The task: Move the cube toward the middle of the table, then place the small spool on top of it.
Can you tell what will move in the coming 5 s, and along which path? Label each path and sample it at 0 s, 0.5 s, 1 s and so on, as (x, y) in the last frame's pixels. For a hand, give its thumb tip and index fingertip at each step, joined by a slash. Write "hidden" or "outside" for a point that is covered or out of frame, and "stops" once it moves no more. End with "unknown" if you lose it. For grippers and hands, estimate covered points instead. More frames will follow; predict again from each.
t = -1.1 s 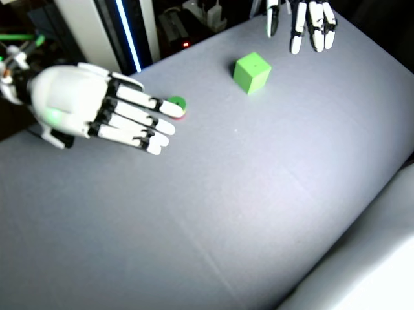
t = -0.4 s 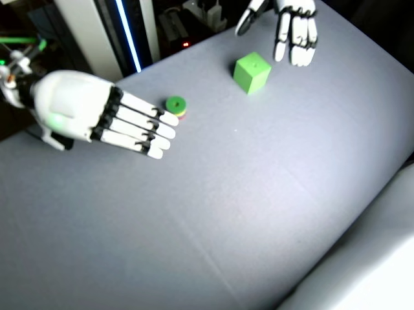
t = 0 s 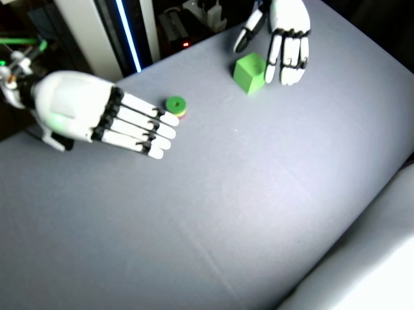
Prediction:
green cube: (252, 73) (253, 76) (254, 84) (248, 111) (245, 128) stops
left robot hand: (140, 104)/(177, 122) (141, 106)/(177, 123) (141, 107)/(177, 124) (144, 106)/(180, 123) (148, 103)/(184, 118) (151, 96)/(188, 108) (162, 91)/(195, 91) (169, 94)/(196, 93) (172, 98)/(193, 103) (172, 100)/(187, 107) (185, 100)/(201, 107)
right robot hand: (237, 51)/(268, 81) (245, 62)/(266, 96) (248, 68)/(263, 100) (243, 93)/(257, 127) (243, 106)/(259, 141) (250, 101)/(273, 134) (255, 63)/(292, 79) (257, 42)/(294, 49) stops

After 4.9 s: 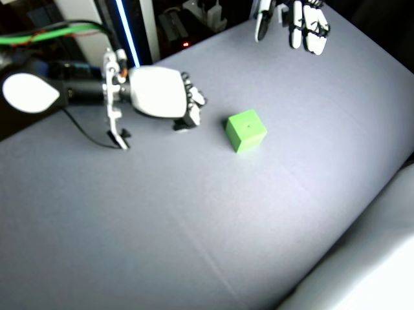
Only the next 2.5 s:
left robot hand: (176, 100)/(192, 107) (221, 101)/(237, 108) (242, 111)/(258, 118) (247, 115)/(268, 120) (251, 109)/(284, 107) (259, 100)/(305, 89)

